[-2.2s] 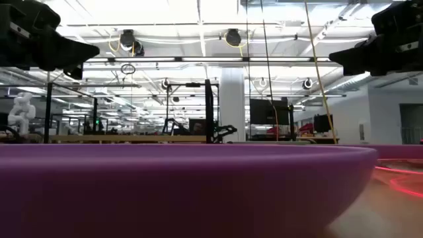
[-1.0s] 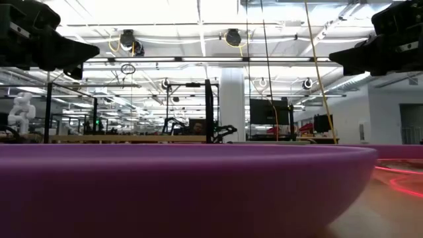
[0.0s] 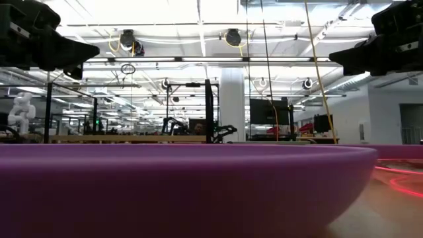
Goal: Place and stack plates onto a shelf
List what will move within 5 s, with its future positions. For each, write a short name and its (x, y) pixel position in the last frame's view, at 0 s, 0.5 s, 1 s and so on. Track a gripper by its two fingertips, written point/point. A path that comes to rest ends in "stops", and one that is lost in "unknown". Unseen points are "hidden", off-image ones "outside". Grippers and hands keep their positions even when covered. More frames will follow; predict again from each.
robot's left gripper: (98, 51)/(98, 51) (98, 52)/(98, 51) (98, 51)/(98, 51) (98, 52)/(98, 51) (98, 51)/(98, 51) (98, 52)/(98, 51) (98, 52)/(98, 51) (98, 48)/(98, 48) (97, 29)/(96, 29) outside (112, 15)/(112, 15)
robot's right gripper: (327, 58)/(327, 58) (327, 58)/(327, 58) (326, 54)/(326, 54) (324, 52)/(324, 52) (321, 18)/(321, 18) outside outside (251, 5)/(251, 5) (244, 47)/(244, 47) (242, 67)/(242, 67) (244, 84)/(244, 84)

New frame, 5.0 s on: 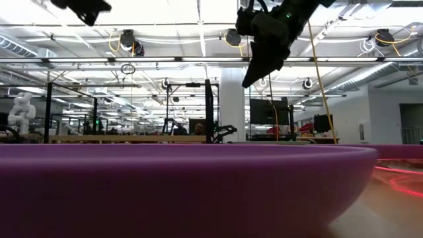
pale green plate: (272, 148) (272, 148) (272, 148) (272, 148) (272, 148) (275, 148) (280, 147) (272, 137) (256, 107) (245, 72) (228, 45)
robot's left gripper: (112, 15)/(112, 15) (127, 51)/(126, 51) (127, 52)/(127, 52) (128, 51)/(127, 51) (128, 51)/(128, 51) (128, 51)/(128, 51) (128, 51)/(128, 51) (128, 51)/(128, 51) (132, 46)/(132, 45) (131, 47)/(131, 47) (131, 60)/(131, 60)
robot's right gripper: (244, 84)/(244, 84) (263, 115)/(263, 115) (264, 126)/(265, 123) (271, 139)/(272, 134) (275, 144)/(276, 141) (276, 144)/(276, 144) (278, 146)/(278, 144) (273, 141)/(273, 141) (253, 97)/(253, 97) (239, 68)/(240, 68) (221, 40)/(221, 40)

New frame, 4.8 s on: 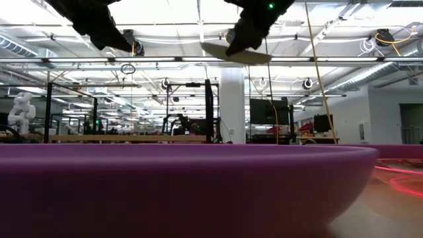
pale green plate: (236, 54) (215, 32) (188, 36) (168, 57) (159, 69) (165, 98) (170, 109) (174, 119) (176, 125) (178, 127) (179, 128)
robot's left gripper: (130, 51)/(130, 51) (139, 64)/(139, 64) (141, 58)/(141, 58) (139, 53)/(139, 53) (137, 38)/(137, 38) (140, 41)/(140, 41) stops
robot's right gripper: (228, 50)/(228, 50) (208, 29)/(208, 29) (182, 42)/(182, 42) (168, 64)/(168, 64) (167, 76)/(167, 76) (169, 100)/(169, 100) (173, 109)/(173, 109) (176, 115)/(176, 115) (176, 121)/(177, 120) (178, 122)/(179, 120) (178, 119)/(180, 117)

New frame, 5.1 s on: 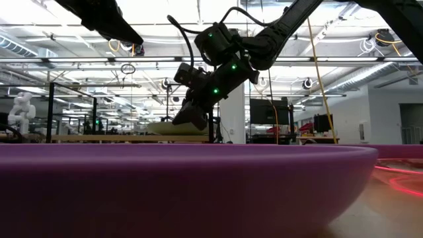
robot's left gripper: (142, 43)/(142, 43) (140, 47)/(140, 47) (137, 51)/(136, 51) (140, 50)/(140, 50) (143, 51)/(142, 51) (141, 53)/(141, 53) stops
robot's right gripper: (179, 119)/(180, 116) (177, 101)/(178, 98) (213, 67)/(214, 67) (227, 96)/(229, 95) (226, 124)/(226, 124) (219, 125)/(219, 125) (242, 111)/(242, 111) (259, 74)/(259, 74) (265, 70)/(265, 70) (270, 49)/(270, 49) (288, 44)/(288, 44)

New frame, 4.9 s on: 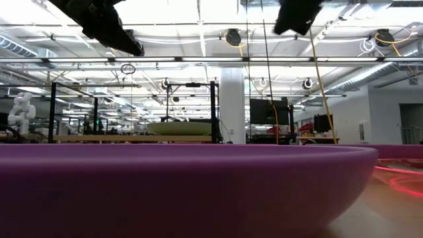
translucent red plate: (415, 177) (415, 177) (415, 177) (415, 177) (415, 177) (415, 172) (414, 145) (415, 148) (416, 178) stops
robot's left gripper: (140, 55)/(140, 54) (140, 55)/(140, 55) (137, 59)/(137, 58) (135, 60)/(135, 60) (131, 62)/(131, 62) (129, 62)/(129, 62) stops
robot's right gripper: (275, 34)/(275, 34) (321, 77)/(320, 78) (321, 113)/(318, 111) (355, 154)/(351, 148) (354, 130)/(351, 129) outside outside outside outside outside outside

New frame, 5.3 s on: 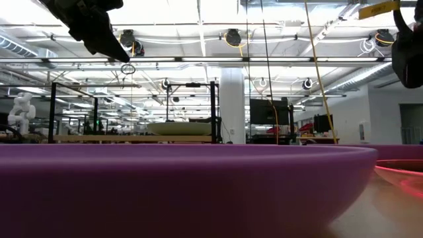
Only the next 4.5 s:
translucent red plate: (416, 177) (416, 177) (416, 177) (416, 177) (420, 177) (419, 140) (386, 41) (288, 9) (241, 9) (223, 16)
robot's left gripper: (128, 61)/(128, 61) (128, 61)/(128, 61) (128, 61)/(128, 61) (128, 61)/(128, 61) (128, 61)/(128, 61) (128, 61)/(128, 61) (133, 57)/(133, 57) (147, 41)/(147, 40) (153, 16)/(151, 10) (172, 4)/(175, 2)
robot's right gripper: outside outside outside outside outside outside (373, 48)/(373, 48) (287, 8)/(287, 8) (266, 7)/(266, 7) (254, 16)/(254, 16)

